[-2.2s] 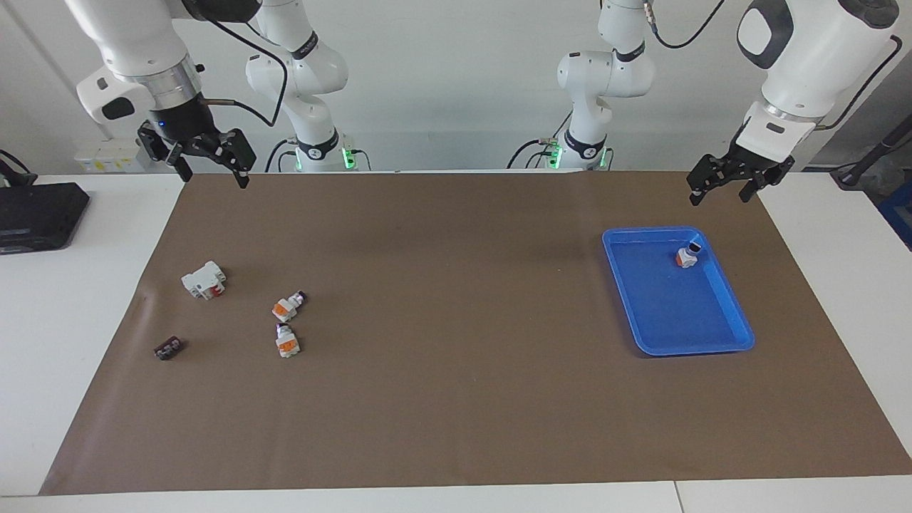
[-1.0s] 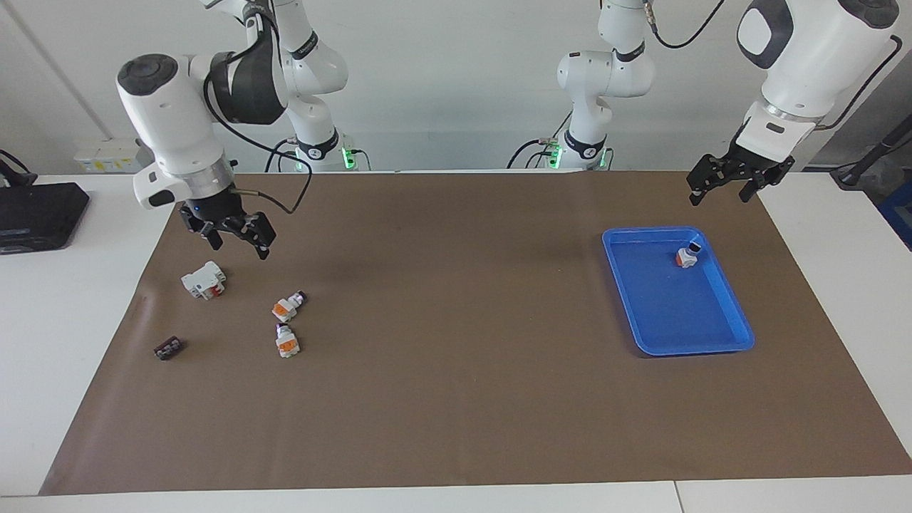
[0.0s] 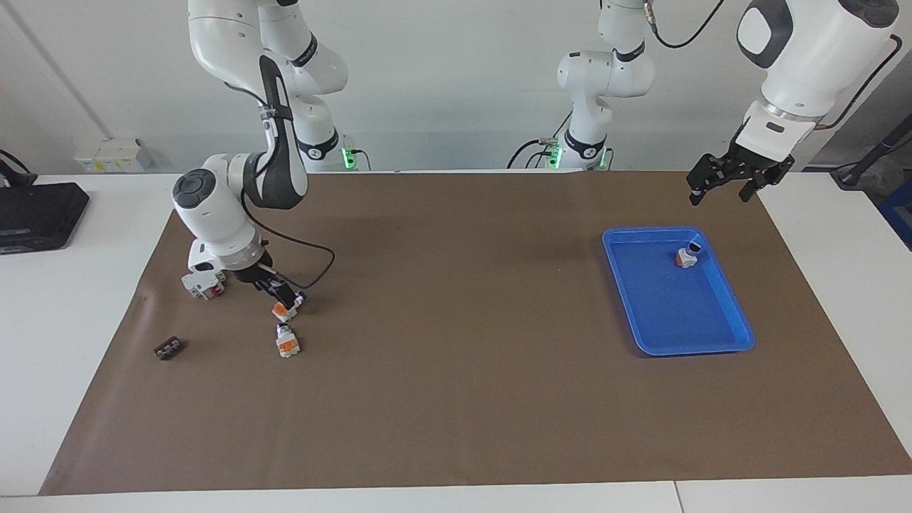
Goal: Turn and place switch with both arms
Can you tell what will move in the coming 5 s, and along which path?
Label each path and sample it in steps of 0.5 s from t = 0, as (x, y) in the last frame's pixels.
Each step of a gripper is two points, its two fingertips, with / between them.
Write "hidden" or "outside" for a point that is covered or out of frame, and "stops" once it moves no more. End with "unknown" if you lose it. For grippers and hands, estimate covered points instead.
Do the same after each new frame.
white and orange rotary switch: (288, 306) (288, 306) (285, 303) (323, 280) (388, 247) (514, 198) (534, 173) stops
robot's left gripper: (696, 201)/(742, 198) (697, 201)/(744, 197) (702, 201)/(748, 196) (697, 201)/(742, 197) (675, 208)/(700, 205) (637, 210)/(642, 204) (613, 201)/(614, 190) (613, 184)/(616, 176) (600, 154)/(611, 159) (577, 148)/(591, 159) (567, 147)/(581, 159)
robot's right gripper: (263, 289)/(290, 306) (271, 301)/(296, 319) (278, 304)/(292, 315) (308, 290)/(316, 300) (410, 236)/(414, 251) (515, 201)/(519, 215) (531, 170)/(537, 183) stops

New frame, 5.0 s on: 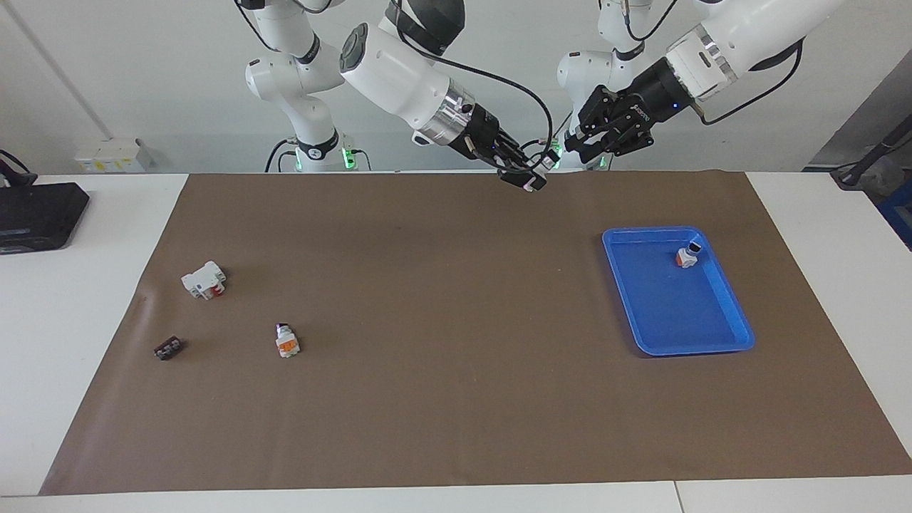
robot's left gripper: (567, 147)/(581, 159) (544, 145)/(558, 159) (544, 148)/(557, 161) (562, 161)/(573, 170) (556, 155)/(566, 163) (547, 157)/(556, 163) (546, 160)/(554, 166) stops

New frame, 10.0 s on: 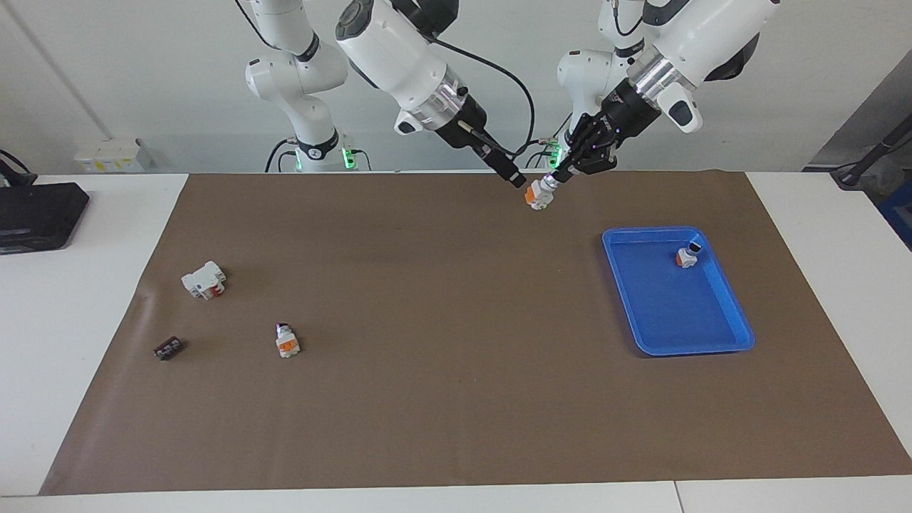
white and orange rotary switch: (542, 191) (593, 213) (653, 222) (673, 233) (665, 253) stops
robot's left gripper: (561, 181)/(560, 177) (623, 204)/(622, 200) (683, 205)/(684, 202) (685, 223)/(688, 221) (675, 247)/(678, 245) (671, 251)/(675, 250) (669, 249)/(674, 248) (678, 251)/(693, 248) (647, 241)/(664, 241) (672, 193)/(689, 192) (718, 167)/(734, 166)
robot's right gripper: (497, 161)/(517, 182) (379, 190)/(415, 201) (270, 225)/(319, 231) (245, 217)/(297, 223) (198, 204)/(253, 210) (153, 182)/(207, 191) (168, 185)/(217, 194) stops

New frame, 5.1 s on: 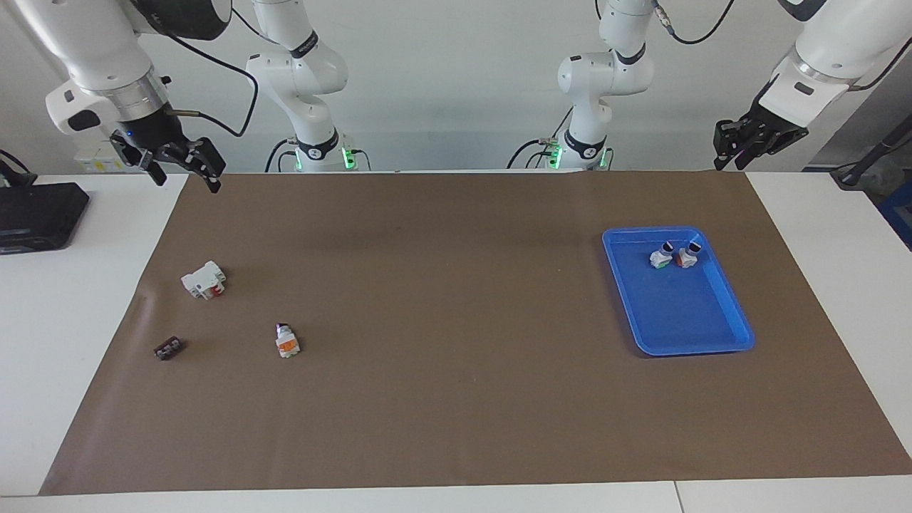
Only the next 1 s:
robot's left gripper: (720, 166)/(738, 165) (705, 173)/(752, 172) (706, 182)/(758, 182)

